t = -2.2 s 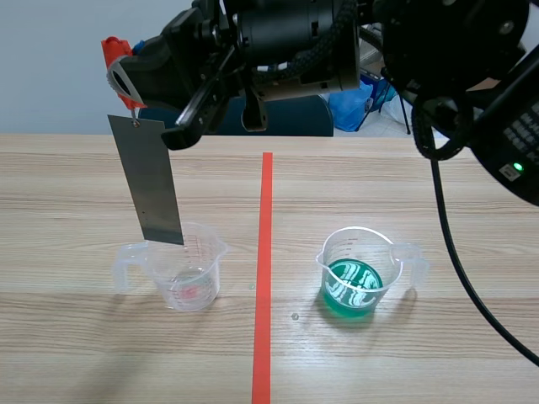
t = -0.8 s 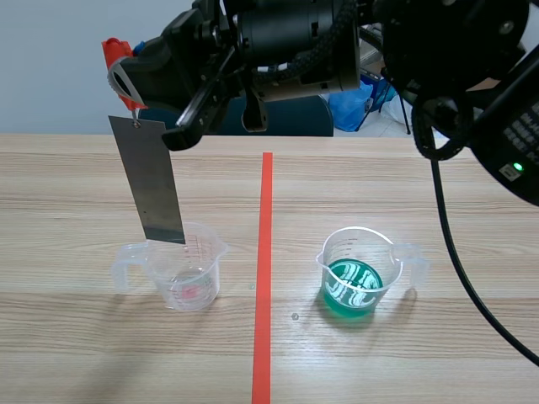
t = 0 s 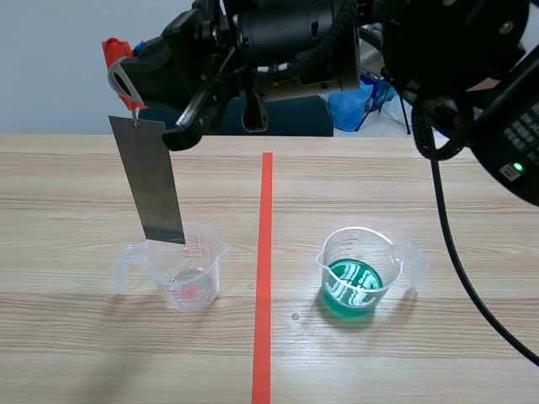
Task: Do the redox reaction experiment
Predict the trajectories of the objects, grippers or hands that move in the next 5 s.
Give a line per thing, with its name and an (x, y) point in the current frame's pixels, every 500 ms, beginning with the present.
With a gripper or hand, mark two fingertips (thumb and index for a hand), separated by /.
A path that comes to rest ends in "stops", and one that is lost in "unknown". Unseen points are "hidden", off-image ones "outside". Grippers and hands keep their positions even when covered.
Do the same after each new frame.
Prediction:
metal strip with red tag: (147, 162) (147, 162) (159, 168) (172, 174) (175, 193) (175, 223) (182, 239) (180, 243) (178, 247) (176, 251) (175, 253)
robot's right gripper: (127, 73)/(128, 71) (127, 73)/(128, 71) (128, 74)/(130, 73) (167, 93)/(168, 92) (167, 122)/(168, 122) (162, 157)/(163, 156) (168, 178)/(169, 177) (168, 176)/(169, 175) (161, 190)/(179, 166) (150, 204)/(186, 154) (145, 211)/(190, 149)

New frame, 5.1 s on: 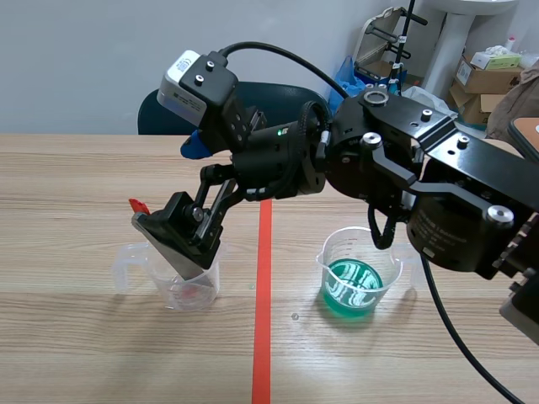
metal strip with red tag: (174, 253) (174, 253) (174, 253) (174, 253) (174, 253) (174, 253) (174, 253) (167, 266) (158, 283) stops
robot's right gripper: (145, 211)/(190, 149) (145, 211)/(190, 149) (145, 211)/(190, 149) (145, 211)/(190, 149) (145, 211)/(190, 149) (145, 211)/(190, 149) (145, 211)/(190, 149) (145, 211)/(190, 149) (139, 300)/(178, 221) (91, 179)/(170, 68) (310, 134)/(381, 77)

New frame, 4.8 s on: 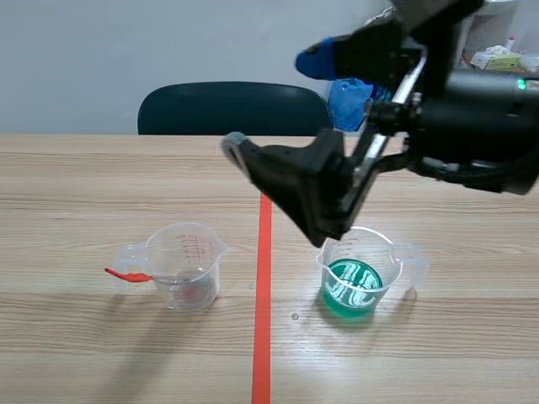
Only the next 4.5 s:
hand on the left: outside outside outside outside outside outside outside outside (340, 53)/(325, 64) (319, 72)/(308, 85)
robot's right gripper: (242, 134)/(309, 63) (381, 167)/(455, 101) (386, 185)/(452, 116) (385, 190)/(449, 122) (385, 186)/(450, 118) (385, 183)/(450, 115) stops

